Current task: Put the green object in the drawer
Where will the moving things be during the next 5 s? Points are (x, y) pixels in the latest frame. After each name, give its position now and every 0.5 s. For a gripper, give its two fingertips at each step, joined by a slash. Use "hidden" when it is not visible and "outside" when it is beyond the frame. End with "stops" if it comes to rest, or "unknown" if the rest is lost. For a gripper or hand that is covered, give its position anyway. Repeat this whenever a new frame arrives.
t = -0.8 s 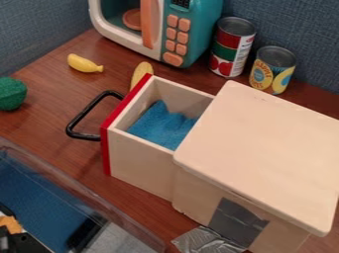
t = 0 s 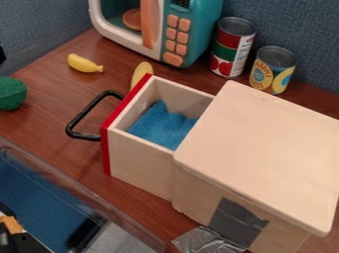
green toy avocado: (8, 93) (8, 93) (8, 93) (7, 93) (4, 92) (2, 91) hidden hidden (52, 15) (123, 41) (142, 90)
black robot gripper: outside outside outside outside outside (6, 102)/(0, 88) (4, 84)/(0, 70) (8, 64)/(1, 52) (50, 58)/(27, 45) (116, 82)/(92, 64) (135, 125)/(112, 108)

